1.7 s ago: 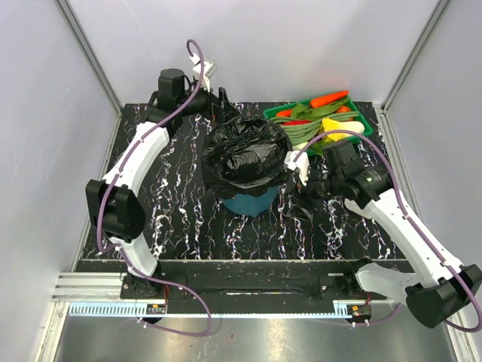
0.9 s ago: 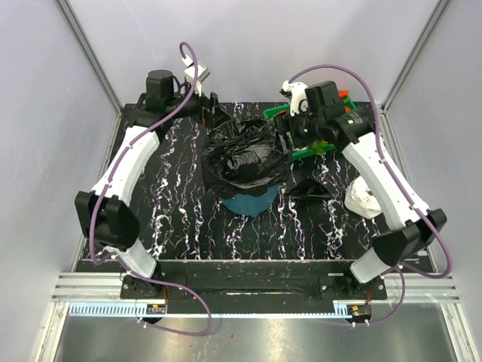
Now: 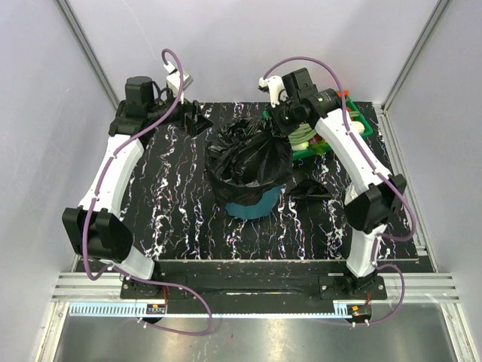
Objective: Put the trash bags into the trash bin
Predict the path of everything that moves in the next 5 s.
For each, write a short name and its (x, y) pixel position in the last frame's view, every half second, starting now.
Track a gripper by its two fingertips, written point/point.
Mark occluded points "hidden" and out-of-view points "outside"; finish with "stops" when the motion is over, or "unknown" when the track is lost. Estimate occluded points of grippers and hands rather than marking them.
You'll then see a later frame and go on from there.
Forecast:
large black trash bag: (248, 161) (247, 155) (248, 160) (250, 162) (244, 159) (240, 157) (240, 157) (240, 157) (238, 159) (240, 162) (242, 164)
robot's left gripper: (197, 108)/(213, 122) (189, 115)/(205, 132) (188, 127)/(199, 147) (189, 128)/(198, 149) (186, 130)/(195, 151) (184, 130)/(193, 150) (175, 105)/(188, 121) (192, 97)/(198, 101) (209, 110)/(222, 115) (205, 120)/(219, 126) (203, 121)/(217, 129)
robot's right gripper: (275, 133)/(276, 133) (262, 118)/(262, 118) (254, 121)/(254, 121) (250, 123)/(250, 122) (244, 126)/(245, 118) (241, 124)/(244, 107) (240, 118)/(253, 96) (266, 146)/(280, 126) (271, 171)/(284, 155) (269, 154)/(286, 143) (274, 147)/(280, 143)

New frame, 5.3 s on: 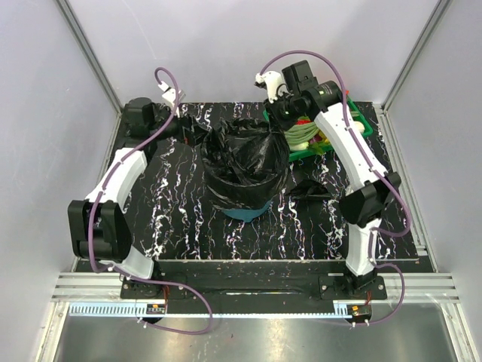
robot's left gripper: (196, 123)/(211, 133) (178, 126)/(192, 138) (188, 136)/(198, 154) (188, 129)/(198, 143) (203, 123)/(213, 134) (201, 123)/(213, 133) (200, 123)/(213, 134) (196, 123)/(209, 134) (188, 136)/(197, 153) (191, 146)/(197, 165) (192, 146)/(197, 166)
robot's right gripper: (272, 130)/(273, 129) (267, 127)/(267, 127) (263, 132)/(271, 119) (284, 125)/(300, 109) (294, 162)/(305, 151) (292, 173)/(297, 156) (289, 171)/(291, 157) (289, 163)/(289, 163) (295, 166)/(295, 166) (290, 171)/(290, 171) (286, 173)/(286, 173)

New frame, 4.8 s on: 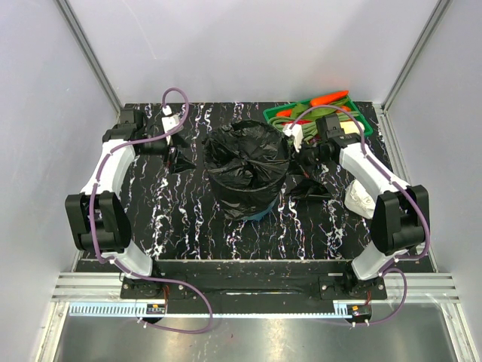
robot's left gripper: (191, 146)/(197, 165) (196, 140)/(201, 159) (201, 121)/(205, 143) (213, 147)/(213, 147) (211, 158)/(211, 158) (209, 160)/(209, 160) (209, 163)/(209, 163) (208, 168)/(208, 168) (207, 168)/(207, 168) (204, 169)/(204, 169) (203, 169)/(203, 169)
robot's right gripper: (286, 174)/(286, 174) (288, 171)/(288, 171) (290, 171)/(290, 171) (292, 172)/(292, 172) (293, 171)/(293, 171) (299, 176)/(299, 176) (303, 179)/(303, 179) (304, 180)/(304, 180) stops

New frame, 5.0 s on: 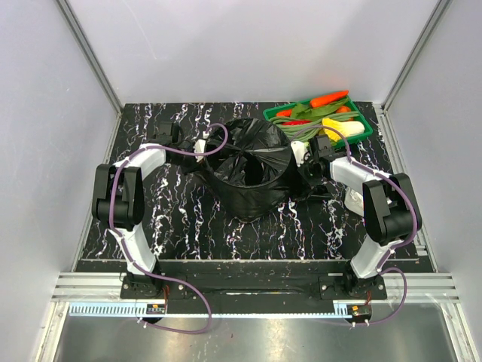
robot's left gripper: (203, 169)/(203, 169) (197, 169)/(197, 170) (192, 155)/(201, 173) (179, 138)/(193, 156) (175, 159)/(187, 177) (159, 148)/(177, 164) (214, 110)/(228, 134) (222, 120)/(237, 139) (247, 138)/(254, 160) (245, 160)/(247, 173) (245, 164)/(247, 180)
robot's right gripper: (306, 183)/(306, 183) (311, 184)/(311, 184) (312, 181)/(316, 178) (312, 145)/(321, 137) (273, 126)/(282, 115) (250, 153)/(255, 144) (260, 158)/(265, 150) (258, 150)/(266, 138) (285, 125)/(297, 115) (296, 131)/(309, 123) (298, 138)/(310, 130)

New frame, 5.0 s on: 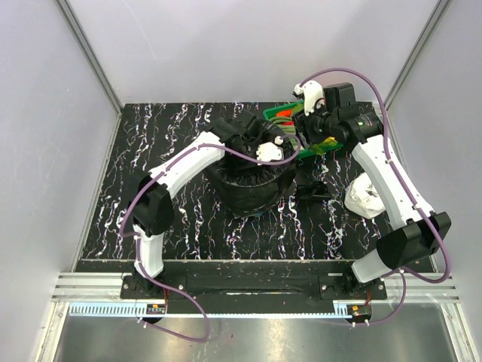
robot's left gripper: (245, 165)/(247, 181) (243, 172)/(245, 189) (243, 173)/(245, 191) (240, 179)/(241, 197) (238, 183)/(240, 201) stops
robot's right gripper: (297, 139)/(310, 130) (298, 142)/(310, 133) (298, 145)/(311, 136) (299, 142)/(311, 133) (294, 129)/(307, 120) (282, 138)/(295, 129) (273, 144)/(284, 136) (268, 148)/(280, 139) (268, 149)/(279, 139) (272, 144)/(277, 140) (273, 142)/(274, 141)

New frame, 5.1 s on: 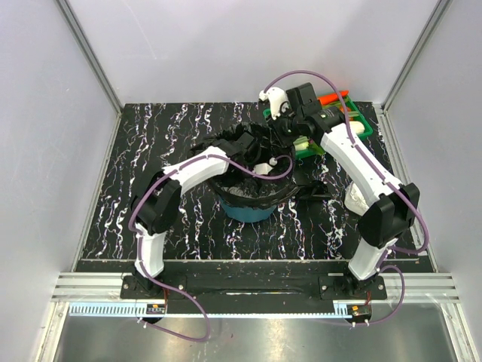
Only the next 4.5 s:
robot's left gripper: (237, 180)/(239, 201) (239, 169)/(242, 192) (239, 168)/(242, 191) (239, 157)/(243, 182) (239, 145)/(245, 171) (233, 135)/(241, 161) (233, 131)/(242, 157) (232, 119)/(245, 145) (229, 114)/(242, 140) (216, 104)/(233, 131)

